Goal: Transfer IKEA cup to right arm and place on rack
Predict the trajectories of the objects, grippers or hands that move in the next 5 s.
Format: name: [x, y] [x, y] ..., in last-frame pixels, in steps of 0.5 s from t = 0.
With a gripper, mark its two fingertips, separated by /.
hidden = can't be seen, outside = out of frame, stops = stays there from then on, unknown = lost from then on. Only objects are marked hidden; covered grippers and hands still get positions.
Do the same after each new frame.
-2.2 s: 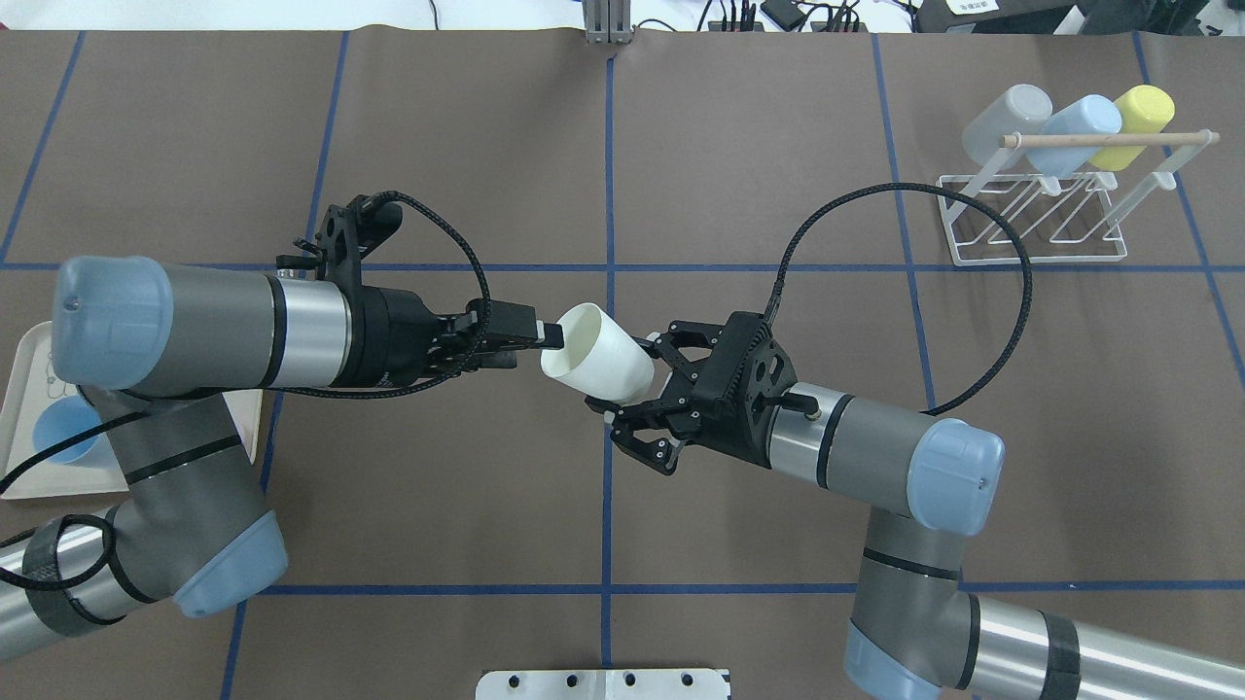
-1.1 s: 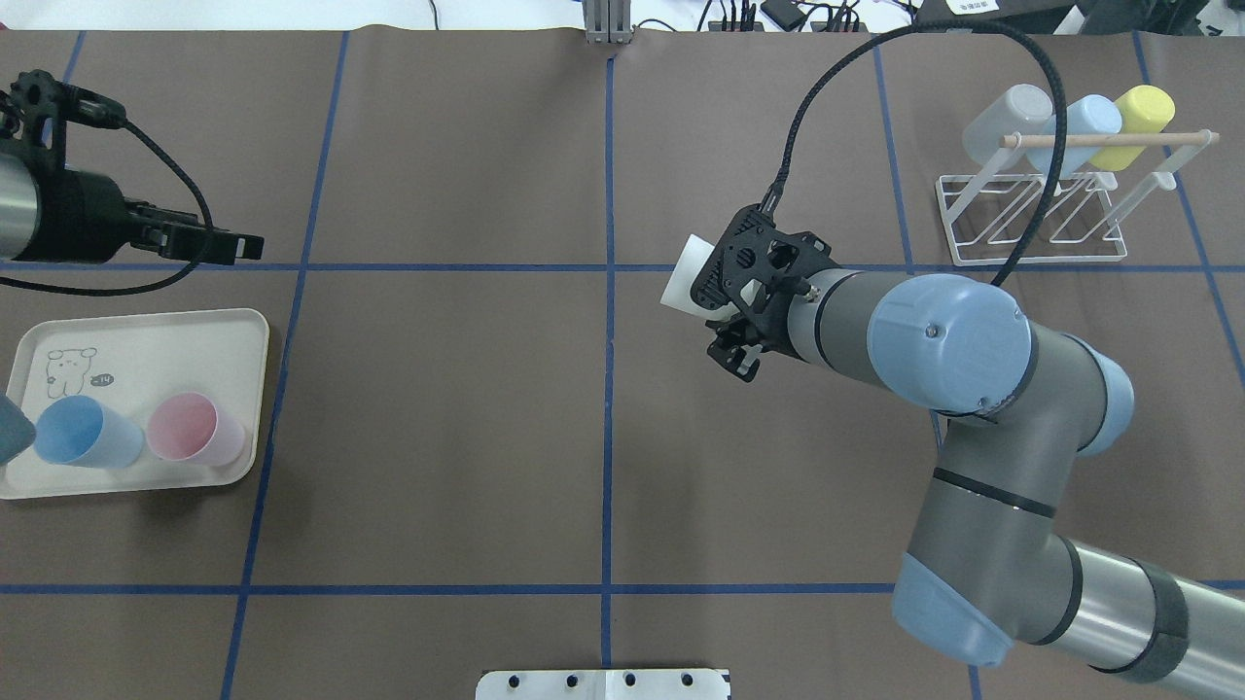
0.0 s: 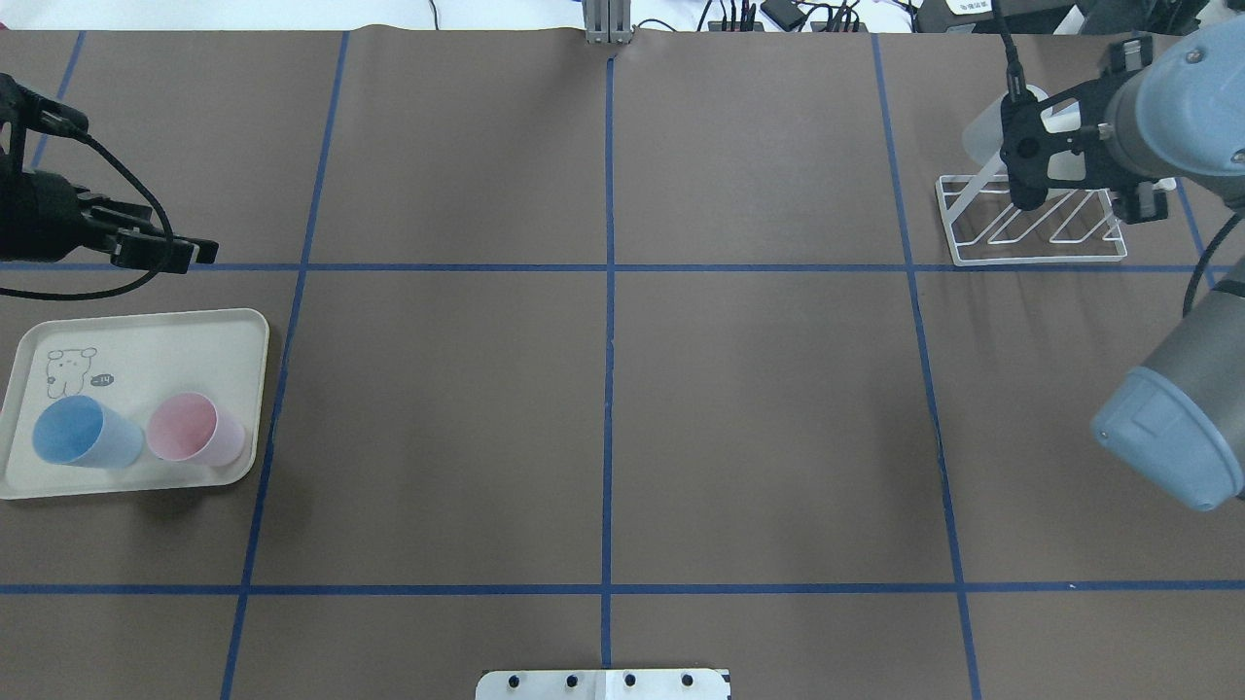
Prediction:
white cup: [1074, 146] hidden hidden hidden hidden hidden hidden hidden hidden hidden [1089, 204]
robot's left gripper: [154, 218]/[215, 253] [155, 219]/[216, 253] [155, 219]/[217, 253] [156, 220]/[217, 253] [156, 220]/[218, 253] [157, 220]/[218, 253] [157, 220]/[219, 254] [158, 220]/[219, 254] [159, 221]/[220, 255] [151, 216]/[214, 249] [116, 220]/[184, 253]
robot's right gripper: [1151, 168]/[1137, 101] [1207, 162]/[1180, 104] [1206, 156]/[1180, 101] [1200, 158]/[1178, 102] [1192, 166]/[1172, 110] [1181, 179]/[1160, 124] [1172, 190]/[1150, 136] [1158, 200]/[1135, 147] [1156, 205]/[1125, 134] [1096, 192]/[1084, 112] [985, 232]/[1013, 151]

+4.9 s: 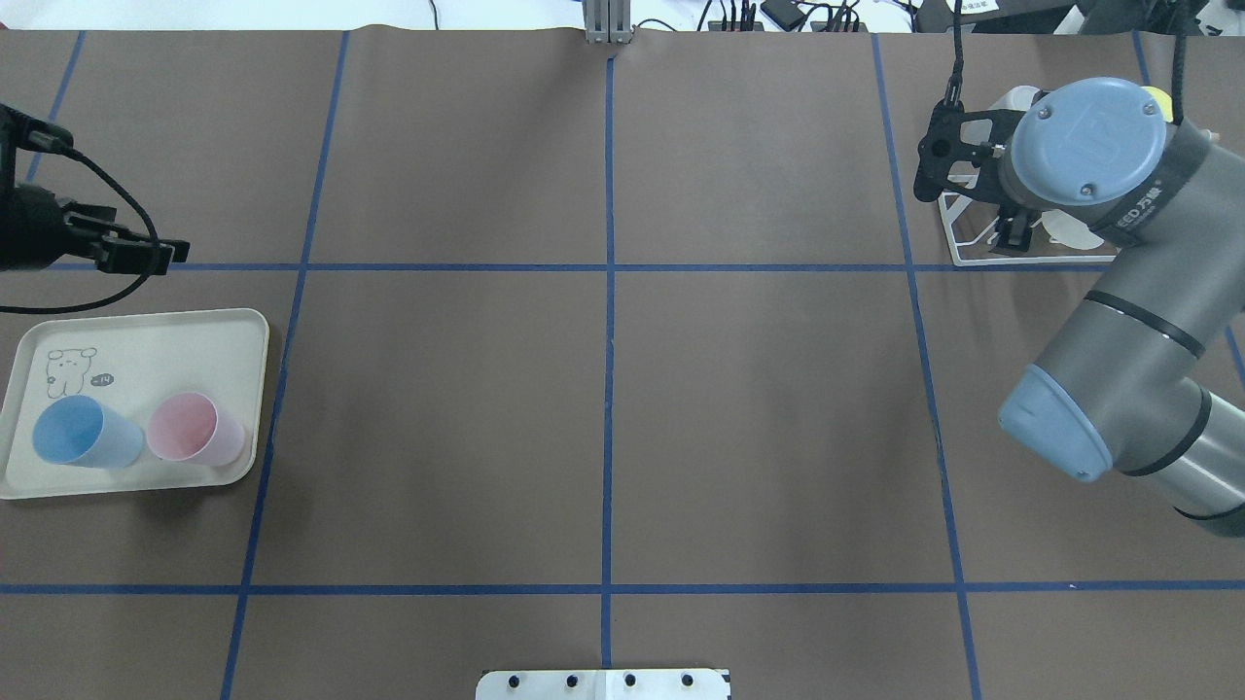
light blue cup: [88, 432] [88, 432] [88, 432] [85, 430] [75, 421] [41, 378] [64, 318] [193, 291] [335, 290] [502, 331] [560, 354]
robot's left gripper: [127, 212]/[195, 245] [48, 273]/[116, 308] [25, 348]/[90, 383] [35, 383]/[90, 416] [61, 399]/[74, 407] [9, 374]/[11, 375] [26, 297]/[27, 298] [142, 248]/[143, 248] [307, 284]/[309, 284] [483, 334]/[485, 334] [524, 353]/[526, 352]
robot's right gripper: [1013, 223]/[1033, 141] [877, 268]/[927, 207] [839, 291]/[891, 238] [839, 293]/[891, 240] [839, 293]/[891, 240] [827, 303]/[878, 249] [786, 321]/[835, 265] [702, 347]/[748, 291] [630, 396]/[675, 335] [599, 420]/[645, 355] [589, 423]/[638, 357]

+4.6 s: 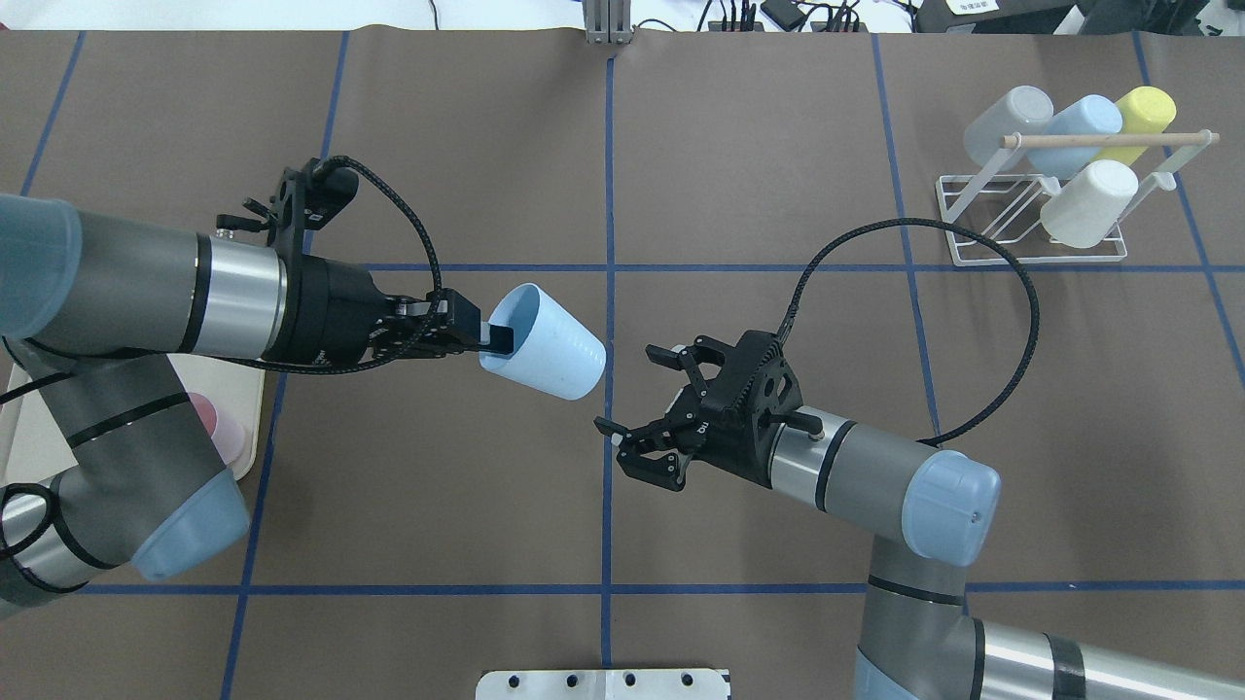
light blue cup: [545, 342] [565, 358] [579, 364] [583, 367] [587, 369] [593, 368] [598, 364] [606, 364] [642, 344] [714, 303] [854, 243]
robot's left gripper: [502, 340]/[503, 339] [529, 356]/[530, 356] [550, 365]/[552, 364] [550, 366]/[552, 366] [554, 371]/[556, 370] [561, 369]/[563, 369] [564, 368]/[566, 367] [553, 360]/[587, 350] [437, 309]/[492, 302] [234, 246]/[292, 263] [86, 198]/[152, 237]
robot's right gripper: [597, 422]/[644, 356] [587, 424]/[636, 357] [587, 425]/[633, 354] [585, 418]/[630, 343] [582, 416]/[627, 341] [580, 418]/[625, 344] [581, 406]/[617, 348] [589, 403]/[622, 348] [620, 383]/[652, 332] [704, 349]/[736, 298] [850, 283]/[881, 227]

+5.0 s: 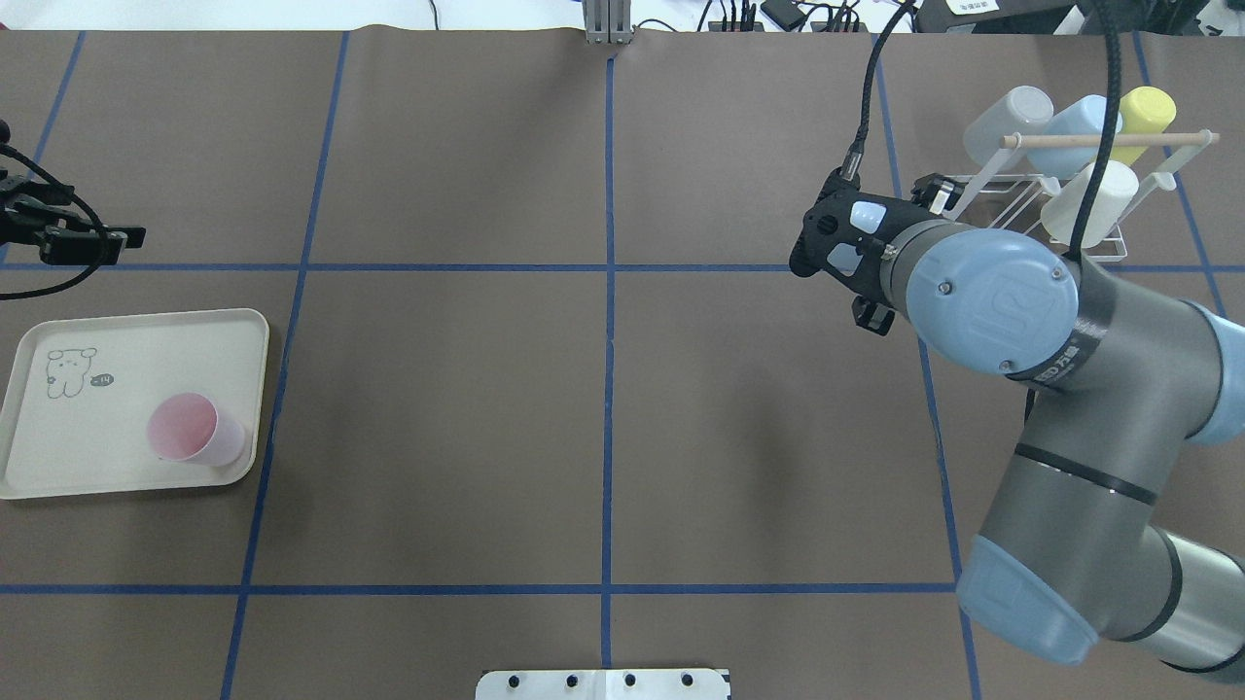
light blue cup: [868, 237] [944, 204] hidden hidden hidden hidden hidden hidden hidden hidden hidden
robot's left gripper: [81, 197]/[147, 236] [70, 194]/[136, 236] [70, 195]/[136, 236] [71, 196]/[138, 237] [72, 196]/[139, 235] [72, 196]/[139, 234] [73, 196]/[140, 234] [73, 197]/[140, 235] [73, 197]/[140, 235] [78, 199]/[145, 235] [108, 219]/[172, 254]
robot's right gripper: [863, 279]/[892, 222] [1024, 234]/[1037, 168] [1153, 181]/[1139, 115] [1161, 183]/[1136, 124] [1134, 188]/[1111, 131] [1129, 191]/[1107, 136] [1115, 195]/[1093, 142] [1104, 201]/[1080, 148] [1094, 220]/[1064, 147] [1053, 214]/[1037, 137] [953, 238]/[972, 157]

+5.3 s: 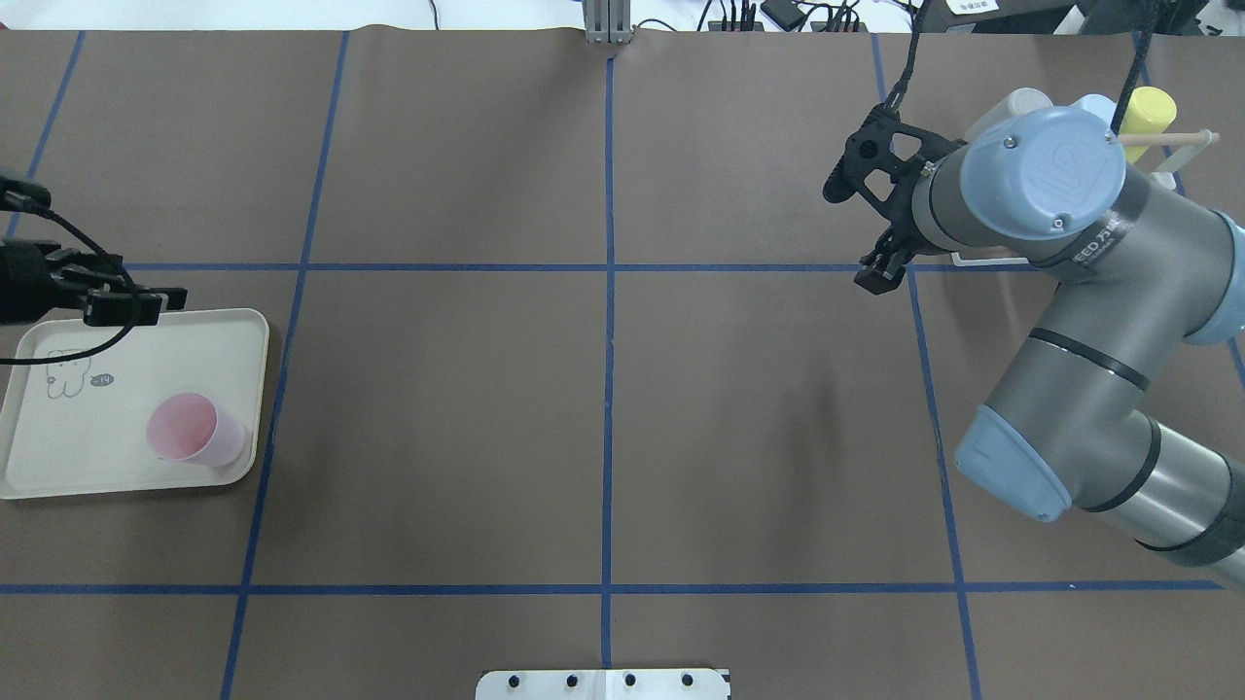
pink cup: [196, 430] [196, 430] [196, 430] [198, 427] [200, 423] [200, 413] [284, 394] [408, 362] [505, 350] [547, 372] [556, 381]
robot's left gripper: [127, 256]/[188, 288] [104, 311]/[164, 343] [135, 375]/[191, 404] [150, 394]/[182, 409] [168, 401]/[169, 401] [168, 391]/[169, 391] [241, 373]/[242, 374] [370, 340]/[371, 340] [455, 328]/[456, 328] [503, 354]/[504, 354] [517, 367]/[518, 367]
robot's right gripper: [873, 264]/[915, 193] [826, 274]/[880, 214] [825, 275]/[879, 217] [825, 275]/[879, 217] [822, 278]/[876, 220] [810, 289]/[862, 231] [730, 322]/[778, 267] [650, 378]/[692, 320] [594, 435]/[635, 369] [553, 455]/[595, 382] [547, 453]/[591, 378]

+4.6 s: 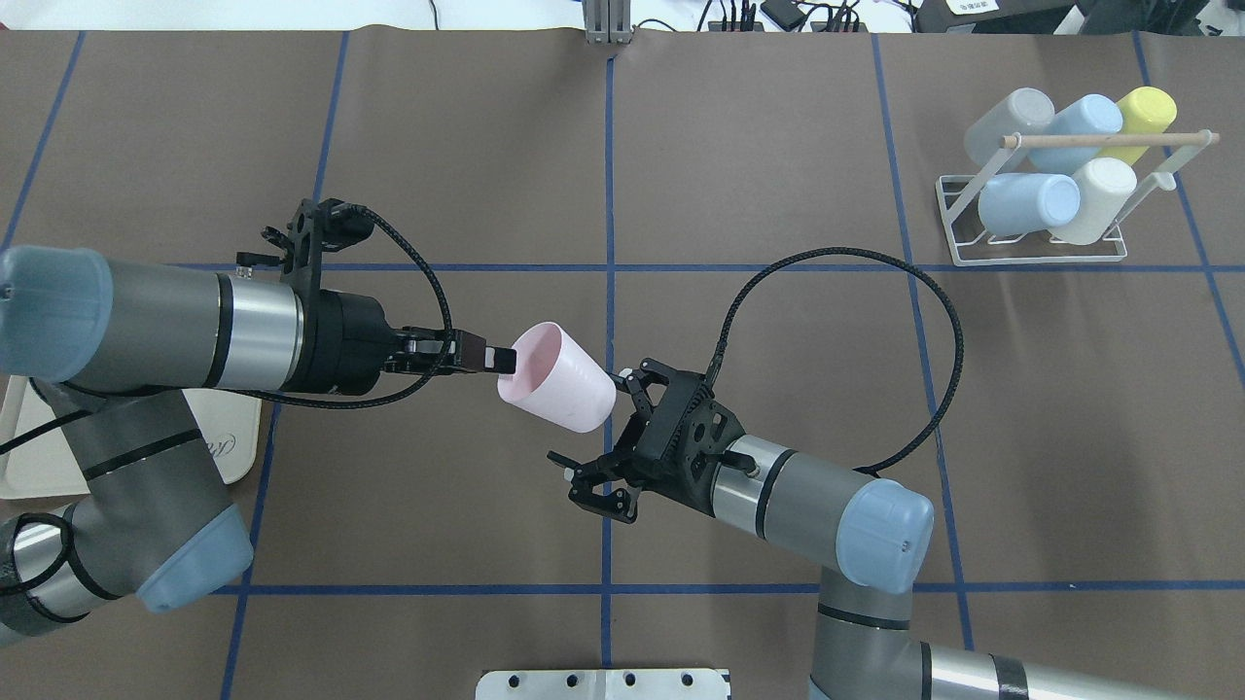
pink cup: [556, 377] [556, 382] [556, 385] [558, 386] [559, 385] [561, 383] [576, 369] [650, 329] [851, 233] [1000, 195] [1172, 184]
robot's left gripper: [511, 360]/[512, 360] [517, 367]/[518, 367] [514, 369]/[516, 369] [516, 371]/[517, 371] [516, 371]/[517, 371] [508, 371]/[525, 371] [457, 356]/[509, 356] [307, 303]/[358, 322] [176, 268]/[228, 305] [157, 265]/[210, 304] [157, 266]/[210, 304]
robot's right gripper: [550, 455]/[593, 381] [546, 453]/[590, 378] [545, 454]/[589, 379] [546, 451]/[588, 380] [545, 440]/[581, 380] [547, 431]/[579, 377] [566, 415]/[597, 363] [644, 374]/[675, 325] [839, 289]/[867, 233] [1069, 208]/[1078, 139] outside

